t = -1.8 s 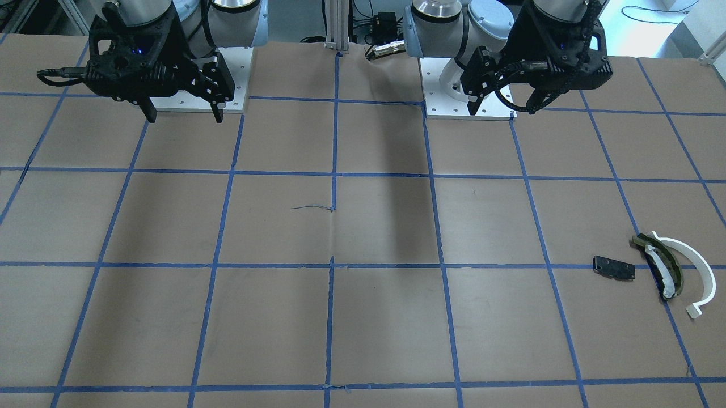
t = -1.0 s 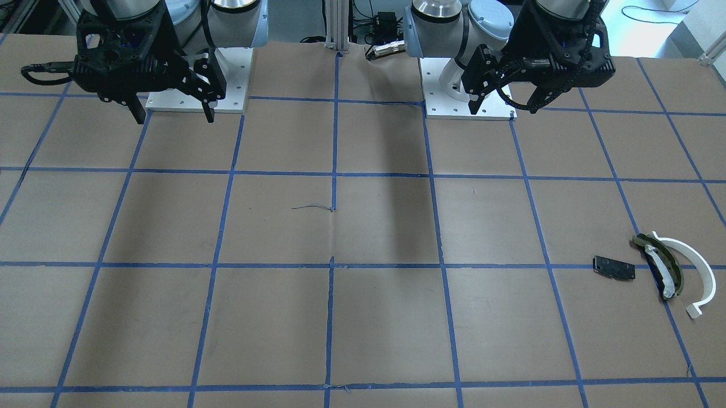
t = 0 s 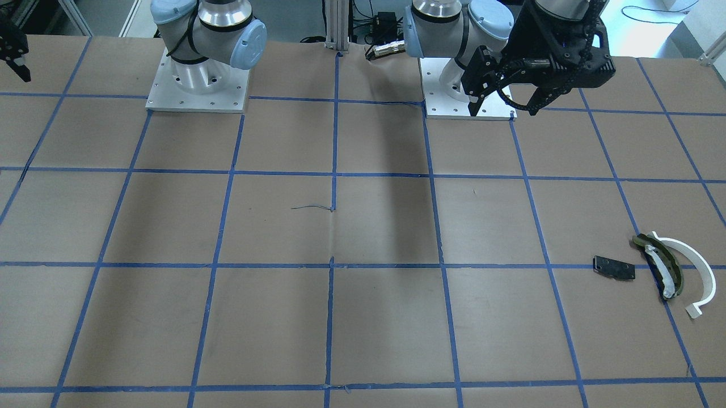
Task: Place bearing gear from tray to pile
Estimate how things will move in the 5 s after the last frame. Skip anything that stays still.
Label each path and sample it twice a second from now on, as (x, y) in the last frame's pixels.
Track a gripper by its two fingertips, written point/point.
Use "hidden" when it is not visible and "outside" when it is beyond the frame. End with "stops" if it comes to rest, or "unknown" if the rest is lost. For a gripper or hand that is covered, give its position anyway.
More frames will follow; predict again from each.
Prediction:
robot's right gripper: (25, 77)/outside outside outside outside outside outside outside outside outside outside (102, 223)/(96, 228)

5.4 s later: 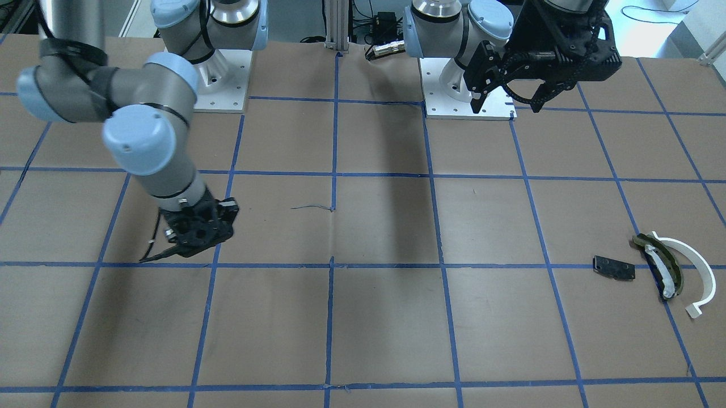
robot's left gripper: (531, 110)/(477, 111) (530, 110)/(476, 111) (529, 110)/(475, 110) (511, 124)/(460, 122) (427, 192)/(379, 190) (362, 224)/(318, 224) (361, 227)/(321, 229) (359, 237)/(321, 240) (352, 238)/(329, 240) (346, 240)/(335, 241) (355, 246)/(347, 246)
robot's right gripper: (224, 238)/(218, 241) (333, 237)/(327, 239) (334, 242)/(312, 248) (231, 227)/(187, 247) (79, 213)/(28, 237) outside outside outside outside outside outside

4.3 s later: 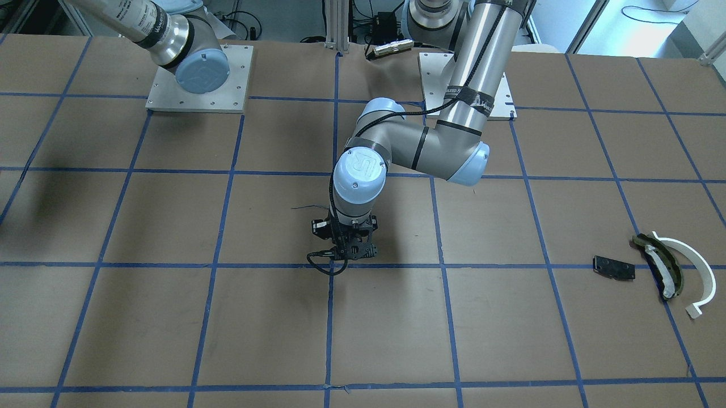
robot's left gripper: (348, 239)/(333, 240) (347, 243)/(339, 243) (381, 252)/(373, 253) (516, 256)/(507, 257) (576, 230)/(569, 231) (587, 221)/(580, 221) (601, 222)/(579, 225) (618, 221)/(582, 226) (594, 221)/(557, 226) (509, 226)/(469, 231) (390, 226)/(350, 232)
robot's right gripper: outside outside outside (15, 200)/(1, 208) (124, 198)/(110, 204) (214, 199)/(201, 202) (296, 224)/(283, 224) (337, 239)/(324, 238) (346, 236)/(307, 234) (261, 178)/(208, 175) (226, 138)/(168, 136)

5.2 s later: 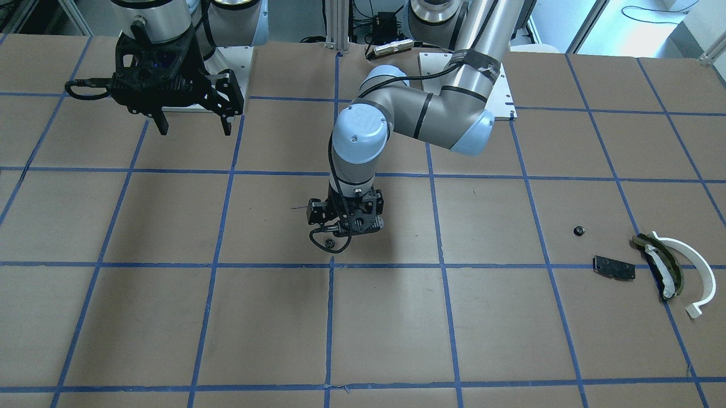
robot's left gripper: (363, 222)/(324, 228) (351, 224)/(314, 230) (350, 240)/(313, 246) (354, 233)/(320, 240) (349, 240)/(315, 247) (347, 241)/(316, 247) (339, 243)/(323, 247) (342, 247)/(333, 250) (376, 252)/(366, 254) (485, 247)/(475, 249) (559, 234)/(549, 235)
robot's right gripper: (227, 132)/(169, 131) (218, 126)/(159, 125) (217, 122)/(158, 121) stops

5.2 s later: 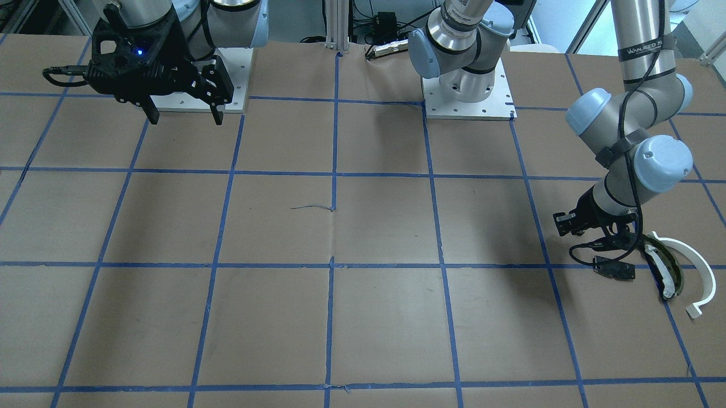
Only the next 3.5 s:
robot's left gripper: (569, 232)/(560, 233) (571, 236)/(562, 237) (572, 237)/(563, 238) (581, 236)/(560, 238) (585, 231)/(545, 237) (537, 202)/(489, 208) (499, 168)/(442, 169) (499, 140)/(443, 141)

